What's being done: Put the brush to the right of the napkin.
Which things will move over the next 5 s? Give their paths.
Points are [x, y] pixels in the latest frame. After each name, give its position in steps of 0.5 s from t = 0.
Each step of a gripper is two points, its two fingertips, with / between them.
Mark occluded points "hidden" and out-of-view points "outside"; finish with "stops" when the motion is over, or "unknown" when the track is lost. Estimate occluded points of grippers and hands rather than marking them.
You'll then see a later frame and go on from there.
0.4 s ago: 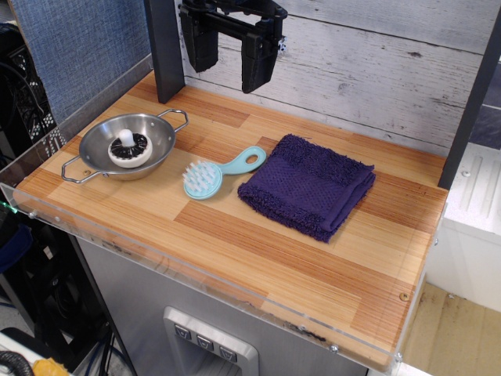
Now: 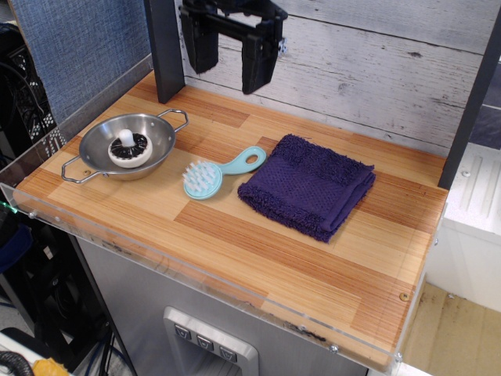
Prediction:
light blue brush: [219, 172] [220, 172] [220, 172] [222, 170] [224, 166] [225, 155] [225, 119] [225, 83] [225, 47] [300, 171] [320, 225]
black robot gripper: [202, 71]/[252, 92] [185, 109]/[230, 131] [169, 147]/[208, 170] [164, 164]/[203, 187] [168, 167]/[208, 190] [172, 166]/[212, 187] [176, 145]/[214, 164] [180, 124]/[216, 141] [184, 103]/[218, 118] [248, 225]/[284, 248] [269, 283]/[306, 303]

